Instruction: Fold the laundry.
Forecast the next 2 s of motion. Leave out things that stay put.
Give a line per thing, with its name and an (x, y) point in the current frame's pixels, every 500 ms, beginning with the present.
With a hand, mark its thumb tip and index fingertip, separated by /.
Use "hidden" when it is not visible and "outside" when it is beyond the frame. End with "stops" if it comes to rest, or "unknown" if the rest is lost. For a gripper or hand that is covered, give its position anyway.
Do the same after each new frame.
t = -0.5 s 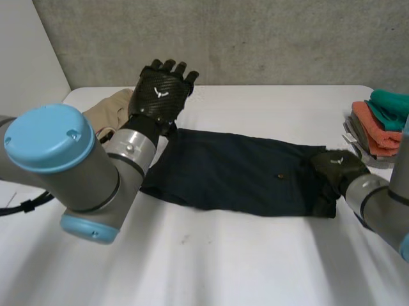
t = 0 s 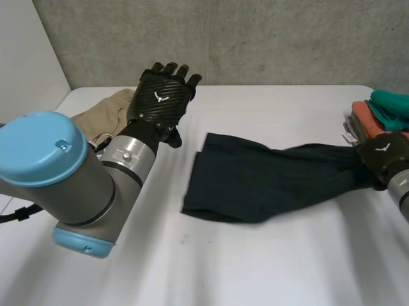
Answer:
dark navy shorts: (272, 178) (243, 188) (243, 188) (245, 190) (241, 189)
left hand: (177, 144)/(199, 77) (174, 135)/(193, 64) (230, 174)/(252, 113) (208, 209)/(224, 157) (243, 169)/(288, 101)
right hand: (364, 182)/(358, 161) (205, 191)/(185, 164) (283, 177)/(272, 120) (282, 205)/(269, 159) (265, 229)/(256, 171)

